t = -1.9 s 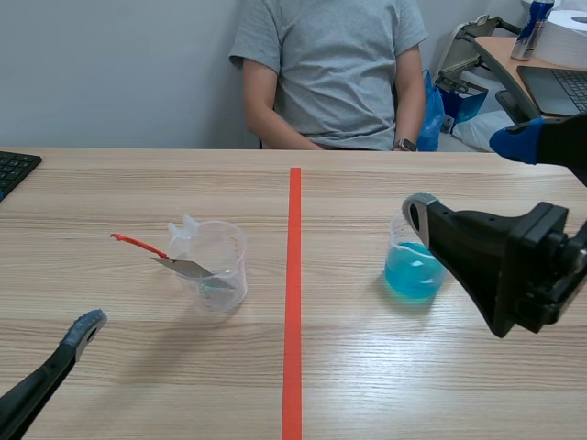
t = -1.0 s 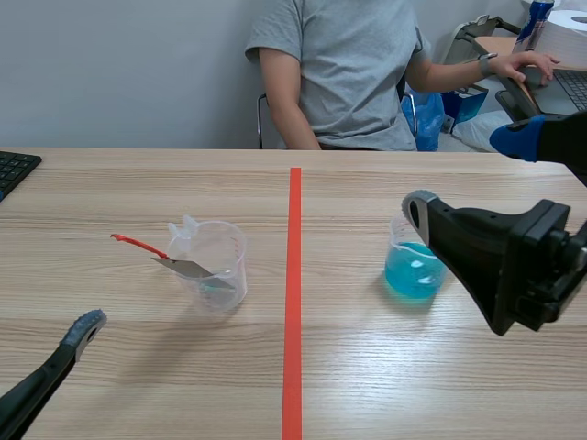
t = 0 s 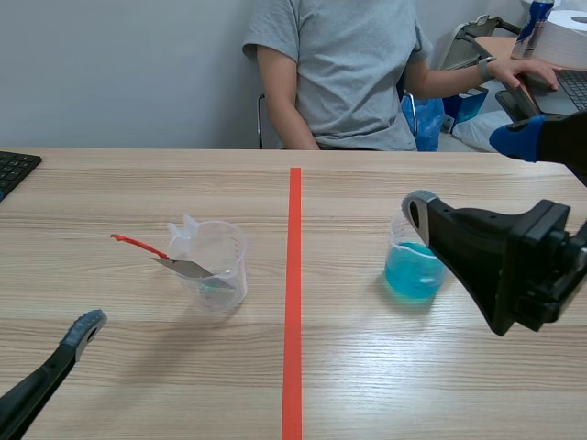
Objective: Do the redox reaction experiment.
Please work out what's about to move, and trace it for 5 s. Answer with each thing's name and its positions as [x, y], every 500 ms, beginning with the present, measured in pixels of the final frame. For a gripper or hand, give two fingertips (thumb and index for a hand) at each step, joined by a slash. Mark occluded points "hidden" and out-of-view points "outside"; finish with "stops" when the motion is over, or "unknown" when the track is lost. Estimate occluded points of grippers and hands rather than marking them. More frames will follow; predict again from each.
metal plate with red tab: [190, 270] [190, 270] [190, 270] [190, 270] [190, 270] [190, 270] [190, 270] [190, 270] [190, 270] [190, 269] [198, 260]
hand on the right: [517, 85]/[555, 88] [515, 77]/[541, 82] [520, 79]/[547, 80] [517, 82]/[555, 84] [517, 83]/[555, 84] [519, 81]/[551, 81] [521, 80]/[547, 78] [521, 81]/[546, 79] [520, 84]/[548, 86] stops
robot's left gripper: outside/[89, 307] outside/[89, 307] outside/[89, 307] outside/[89, 313] outside/[48, 359] outside outside outside outside outside outside
robot's right gripper: [417, 199]/[496, 140] [417, 200]/[496, 141] [413, 211]/[490, 147] [411, 231]/[485, 154] [386, 245]/[454, 151] [330, 277]/[393, 168] [303, 276]/[365, 161] [202, 294]/[262, 186] [120, 293]/[181, 196] [123, 243]/[173, 170] [147, 210]/[173, 175]

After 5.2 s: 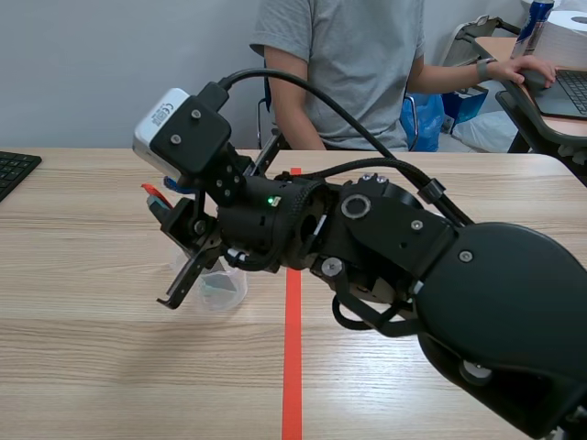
metal plate with red tab: [204, 255] [218, 228] [218, 191] [282, 170] [362, 153] [432, 143] [455, 150] [461, 142] [464, 137] stops
robot's right gripper: [153, 198]/[167, 181] [188, 162]/[190, 161] [184, 102]/[186, 100] [219, 8]/[221, 7] [364, 15]/[365, 13] [435, 0]/outside [474, 22]/[475, 20] [484, 15]/[485, 14] stops

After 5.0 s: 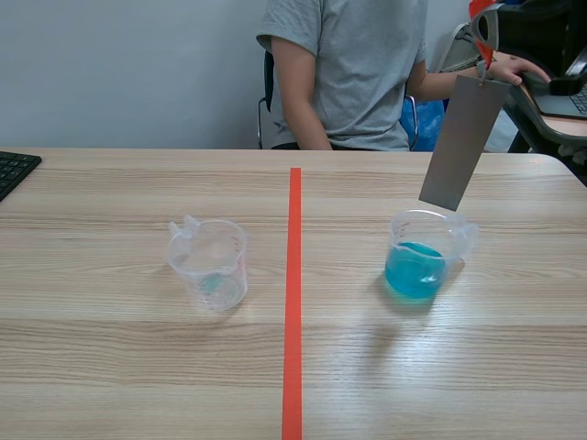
hand on the right: [519, 82]/[548, 81] [519, 80]/[547, 83] [518, 78]/[545, 86] [517, 79]/[544, 88] [516, 79]/[545, 86] [516, 79]/[546, 86] [516, 79]/[544, 87] [513, 78]/[542, 86] [513, 78]/[541, 81] [512, 77]/[537, 78] [512, 75]/[536, 77]
robot's left gripper: outside outside [31, 322]/[31, 322] [117, 270]/[117, 270] [237, 232]/[237, 232] [301, 267]/[301, 267] [362, 215]/[362, 215] [398, 192]/[398, 192] [407, 188]/[407, 188] [406, 190]/[406, 190] [405, 193]/[405, 193]

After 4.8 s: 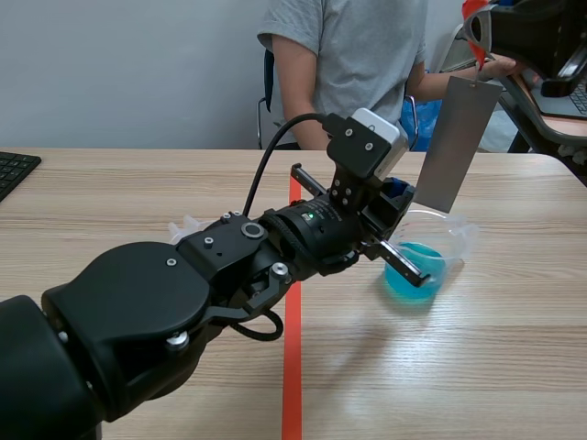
metal plate with red tab: [457, 139] [457, 138] [457, 138] [457, 138] [457, 138] [457, 138] [456, 140] [456, 143] [455, 145] [441, 177] [430, 212]
hand on the left: outside [434, 121]/[446, 128] outside [461, 0]/[477, 0] [522, 60]/[534, 65] [543, 78]/[554, 82] [544, 80]/[555, 83] [541, 81]/[553, 84] [537, 82]/[551, 84] [530, 84]/[545, 85] [527, 85]/[543, 87]
hand on the right: [509, 74]/[532, 75] [517, 75]/[541, 79] [520, 76]/[543, 79] [524, 71]/[544, 76] [518, 67]/[542, 71] [518, 66]/[541, 68] outside outside outside outside [560, 63]/[578, 66]
robot's left gripper: [406, 190]/[406, 190] [388, 205]/[388, 205] [344, 194]/[344, 194] [269, 213]/[269, 213] [147, 301]/[147, 301] [13, 426]/[13, 426] outside stops
robot's right gripper: [474, 18]/[475, 17] [474, 19]/[475, 17] [474, 19]/[475, 17] [474, 19]/[475, 17] [474, 19]/[475, 17] [474, 19]/[475, 17] [474, 19]/[475, 18] [474, 19]/[475, 18] [474, 20]/[475, 19] [439, 67]/[440, 66] [429, 141]/[430, 140]

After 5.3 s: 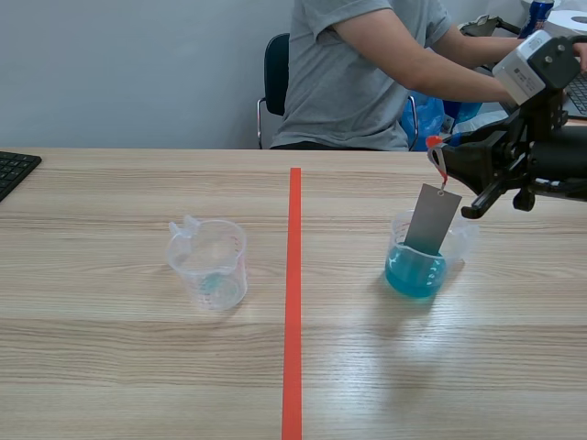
metal plate with red tab: [428, 231] [428, 231] [431, 230] [434, 228] [437, 218] [441, 188] [452, 144] [458, 118] [460, 115] [462, 119] [462, 121]
hand on the left: [530, 86]/[546, 88] [530, 86]/[546, 88] [531, 86]/[546, 87] [533, 85]/[548, 87] [534, 78]/[550, 78] [534, 68]/[552, 66] [543, 72]/[556, 77] stops
robot's left gripper: outside outside outside outside outside outside outside outside outside outside [50, 309]/[50, 309]
robot's right gripper: [433, 151]/[434, 150] [434, 151]/[435, 150] [434, 151]/[435, 150] [434, 151]/[435, 150] [436, 130]/[437, 129] [445, 88]/[446, 87] [463, 24]/[464, 23] outside outside outside outside

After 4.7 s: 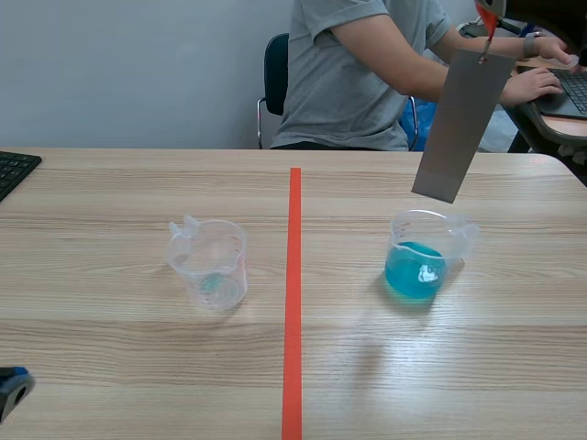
hand on the left: [545, 72]/[558, 77] [546, 73]/[558, 77] [546, 73]/[559, 77] [544, 72]/[557, 75] [539, 70]/[552, 71] [537, 69]/[549, 68] [539, 70]/[551, 71] [541, 71]/[553, 73] stops
robot's left gripper: [18, 380]/[18, 380] [89, 283]/[89, 283] [196, 240]/[196, 240] [282, 176]/[282, 176] [339, 187]/[339, 187] [337, 211]/[337, 211] [369, 164]/[369, 164] [370, 195]/[370, 195] [384, 195]/[384, 195] [403, 180]/[403, 180] [404, 180]/[404, 180]

